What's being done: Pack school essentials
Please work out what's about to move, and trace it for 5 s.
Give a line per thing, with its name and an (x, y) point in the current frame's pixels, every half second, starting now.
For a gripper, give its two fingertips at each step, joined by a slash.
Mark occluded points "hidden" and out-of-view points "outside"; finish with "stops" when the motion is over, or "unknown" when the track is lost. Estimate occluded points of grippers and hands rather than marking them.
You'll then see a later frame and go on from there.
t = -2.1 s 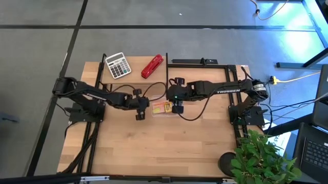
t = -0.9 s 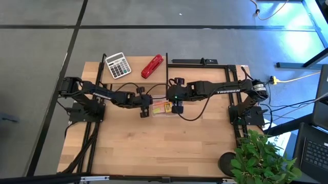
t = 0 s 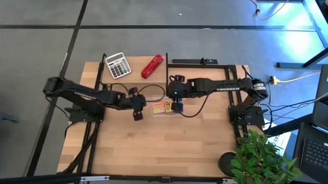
robot's left gripper: (146, 103)/(147, 105) (146, 101)/(147, 103) (146, 101)/(147, 103) (146, 101)/(147, 103) (146, 101)/(147, 103) (147, 100)/(148, 103) (148, 100)/(148, 103) (149, 100)/(150, 103) (154, 107)/(154, 109) (154, 110)/(154, 112) (154, 111)/(154, 113)
robot's right gripper: (170, 94)/(171, 91) (170, 98)/(170, 95) (169, 103)/(169, 100) (167, 103)/(167, 100) (170, 94)/(170, 91) (172, 99)/(171, 96) (171, 107)/(171, 104) (170, 111)/(170, 108) stops

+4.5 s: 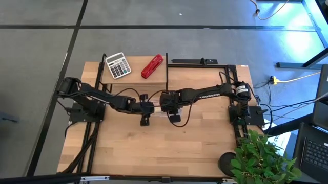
robot's left gripper: (154, 110)/(154, 112) (154, 111)/(154, 113) (154, 110)/(154, 113) (154, 110)/(154, 113) (154, 110)/(154, 113) (157, 114)/(157, 116) stops
robot's right gripper: (169, 111)/(168, 108) (168, 112)/(168, 109) (168, 112)/(168, 109) (170, 111)/(169, 108) (170, 114)/(170, 111) (170, 115)/(170, 112) (170, 114)/(169, 112) (170, 114)/(169, 112) (170, 115)/(169, 112) (170, 119)/(169, 116) (169, 115)/(168, 112)

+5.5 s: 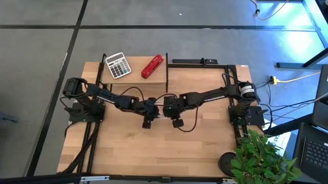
robot's left gripper: (158, 116)/(158, 118) (157, 114)/(156, 117) (157, 112)/(156, 115) (148, 103)/(148, 103) (135, 95)/(135, 95) (124, 94)/(124, 94) (120, 92)/(120, 92) (120, 92)/(120, 92) (120, 92)/(120, 92) (128, 98)/(128, 98) (130, 99)/(130, 99)
robot's right gripper: (169, 116)/(168, 114) (168, 115)/(167, 113) (169, 114)/(168, 111) (171, 102)/(171, 102) (177, 92)/(177, 92) (188, 91)/(188, 91) (198, 91)/(198, 91) (207, 92)/(207, 92) (211, 94)/(211, 94) (209, 98)/(209, 98) (206, 98)/(206, 97)

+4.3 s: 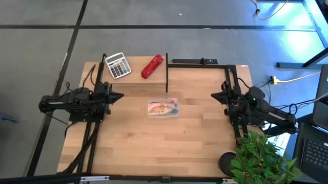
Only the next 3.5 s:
robot's left gripper: (124, 95)/(124, 95) (130, 99)/(130, 100) stops

